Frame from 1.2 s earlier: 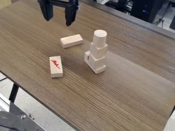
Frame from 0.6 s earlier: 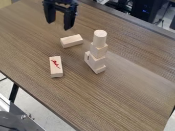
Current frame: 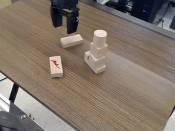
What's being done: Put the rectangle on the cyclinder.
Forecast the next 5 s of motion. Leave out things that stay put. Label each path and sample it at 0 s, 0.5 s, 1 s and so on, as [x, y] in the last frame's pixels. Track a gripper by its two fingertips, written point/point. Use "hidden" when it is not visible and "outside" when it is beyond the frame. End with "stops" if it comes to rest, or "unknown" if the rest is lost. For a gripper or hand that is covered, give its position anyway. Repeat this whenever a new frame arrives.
plain rectangular wooden block: [72, 41] [72, 41] [72, 42] [74, 42] [72, 22] [72, 1] [83, 2] [88, 4] [98, 19] [103, 29] [101, 28]
black robot gripper: [58, 26]/[71, 33] [61, 34]/[74, 40] [64, 38]/[75, 44] [67, 40]/[76, 45] [66, 20]/[74, 24] [66, 0]/[74, 3] [76, 0]/[84, 4] [76, 2]/[87, 8] [87, 17]/[98, 23] [93, 26]/[103, 33] [92, 25]/[102, 31]

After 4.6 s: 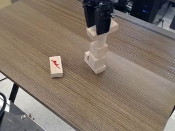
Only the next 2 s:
plain rectangular wooden block: [103, 30] [101, 28] [100, 27] [101, 29] [103, 31]
black robot gripper: [93, 27]/[103, 33] [92, 24]/[102, 31] [91, 23]/[102, 30] [93, 26]/[103, 32] [93, 26]/[105, 33]

